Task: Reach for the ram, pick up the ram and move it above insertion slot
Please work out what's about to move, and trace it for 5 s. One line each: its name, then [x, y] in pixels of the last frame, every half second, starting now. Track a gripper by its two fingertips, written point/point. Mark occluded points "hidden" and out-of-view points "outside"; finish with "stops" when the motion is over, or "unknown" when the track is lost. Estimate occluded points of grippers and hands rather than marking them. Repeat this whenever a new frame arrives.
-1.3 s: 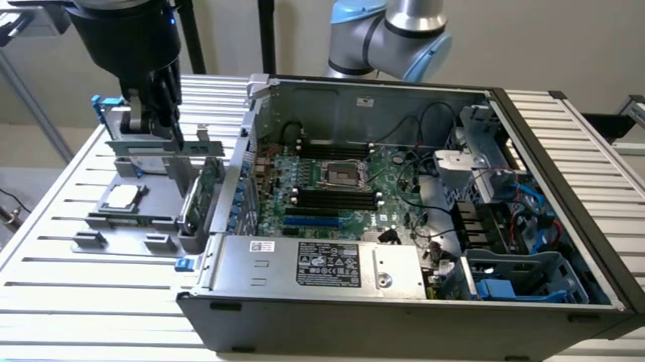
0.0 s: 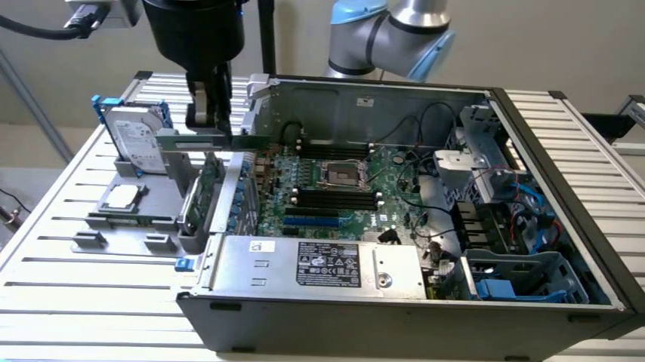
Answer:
green RAM stick: [213, 143] [232, 143] [251, 144] [270, 145] [290, 144] [308, 142] [316, 137] [321, 132] [325, 131] [328, 130] [329, 127]
gripper: [228, 142]/[228, 143] [247, 142]/[247, 144] [266, 143]/[266, 144] [284, 143]/[285, 145] [303, 144]/[303, 145] [321, 142]/[321, 144] [330, 135]/[330, 137] [334, 130]/[334, 132] [337, 129]/[337, 131] stops

